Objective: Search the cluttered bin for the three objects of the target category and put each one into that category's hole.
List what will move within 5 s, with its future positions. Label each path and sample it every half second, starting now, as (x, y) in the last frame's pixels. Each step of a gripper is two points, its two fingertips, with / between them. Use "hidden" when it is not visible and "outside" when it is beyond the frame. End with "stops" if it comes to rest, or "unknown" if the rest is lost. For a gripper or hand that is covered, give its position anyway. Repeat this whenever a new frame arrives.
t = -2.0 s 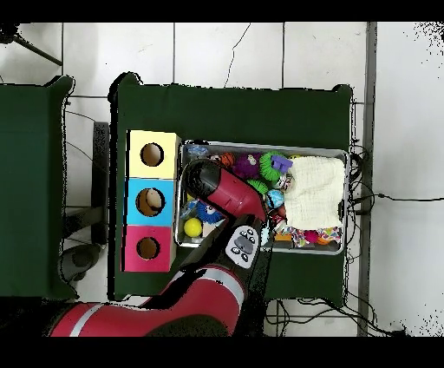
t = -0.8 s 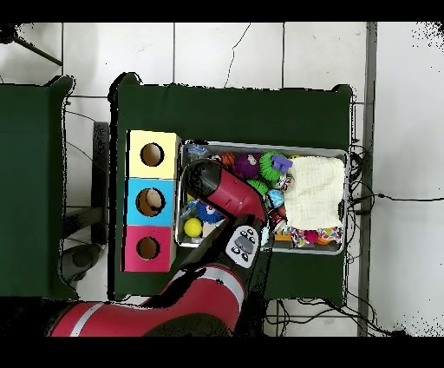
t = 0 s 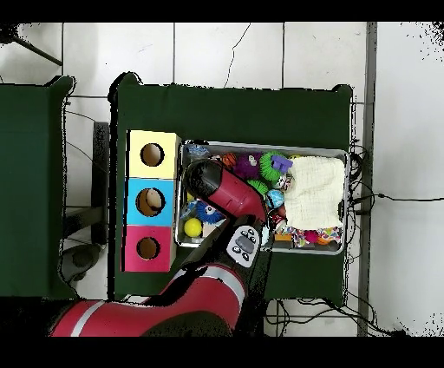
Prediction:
gripper: (225, 170)/(225, 170) (225, 170)/(225, 170) (225, 170)/(225, 170) (221, 171)/(221, 171) (211, 179)/(211, 179) (216, 176)/(216, 176) (218, 175)/(218, 175) (212, 175)/(212, 175) (212, 165)/(212, 165) (213, 160)/(213, 160) (209, 154)/(209, 154)

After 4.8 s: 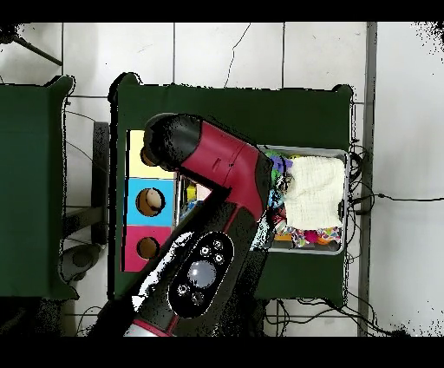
orange striped tiger plush toy: hidden hidden hidden hidden hidden hidden hidden hidden (215, 172) (204, 182) (195, 191)
gripper: (210, 156)/(210, 156) (203, 149)/(203, 149) (201, 148)/(201, 148) (210, 146)/(210, 146) (241, 151)/(241, 151) (260, 152)/(260, 152) (261, 155)/(261, 155) (260, 158)/(260, 158) (237, 175)/(237, 175) (205, 193)/(205, 193) (201, 198)/(201, 198)

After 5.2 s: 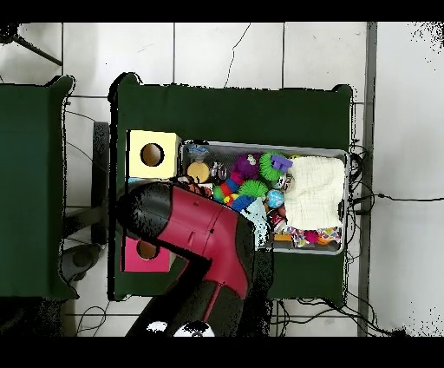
orange striped tiger plush toy: (194, 192) (174, 201) (169, 203) (167, 204) (150, 209) (141, 213) (140, 214) (144, 215) (151, 234) (150, 251) (151, 252)
gripper: (195, 199)/(195, 199) (172, 207)/(172, 207) (167, 209)/(167, 209) (168, 209)/(168, 209) (145, 216)/(145, 216) (138, 219)/(138, 219) (138, 220)/(138, 220) (143, 220)/(143, 220) (149, 241)/(149, 241) (149, 260)/(149, 260) (149, 261)/(149, 261)

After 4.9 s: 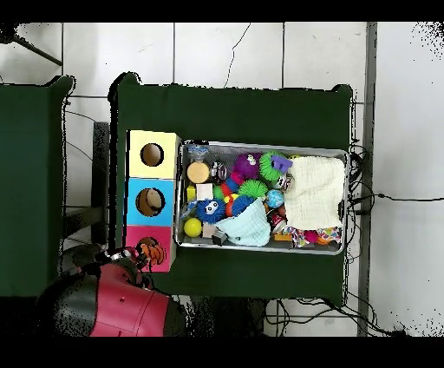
orange striped tiger plush toy: (151, 252) (152, 248) (162, 231) (162, 229) (159, 232) (151, 249) (149, 257) (148, 257) (145, 258) (142, 260) (137, 260)
gripper: (149, 261)/(149, 261) (153, 253)/(153, 253) (161, 235)/(161, 235) (160, 237)/(160, 237) (158, 238)/(158, 238) (150, 257)/(150, 257) (148, 263)/(148, 263) (147, 263)/(147, 263) (142, 265)/(142, 265) (141, 265)/(141, 265) (135, 264)/(135, 264)

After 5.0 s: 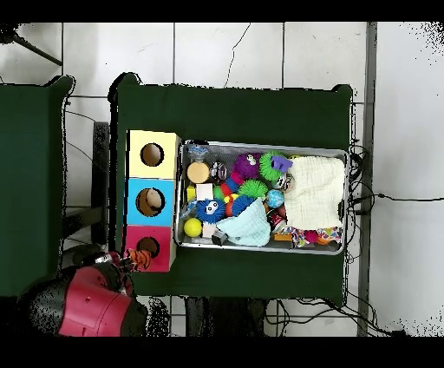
orange striped tiger plush toy: (137, 260) (131, 260) (128, 253) (120, 253) (127, 256) (132, 262) (130, 261) (138, 254) (148, 247) (154, 246) (157, 248)
gripper: (136, 264)/(136, 264) (126, 266)/(126, 266) (122, 256)/(122, 256) (119, 258)/(119, 258) (123, 262)/(123, 262) (130, 268)/(130, 268) (128, 266)/(128, 266) (132, 260)/(132, 260) (149, 250)/(149, 250) (155, 251)/(155, 251) (157, 253)/(157, 253)

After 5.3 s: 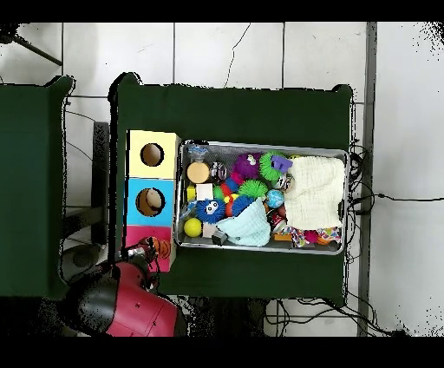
orange striped tiger plush toy: (157, 249) (156, 249) (153, 248) (147, 250) stops
gripper: (158, 255)/(158, 255) (153, 257)/(153, 257) (147, 258)/(147, 258) (145, 259)/(145, 259) (143, 256)/(143, 256) (145, 256)/(145, 256) (147, 255)/(147, 255) (147, 256)/(147, 256) (147, 256)/(147, 256) (145, 250)/(150, 261) (145, 247)/(151, 262)

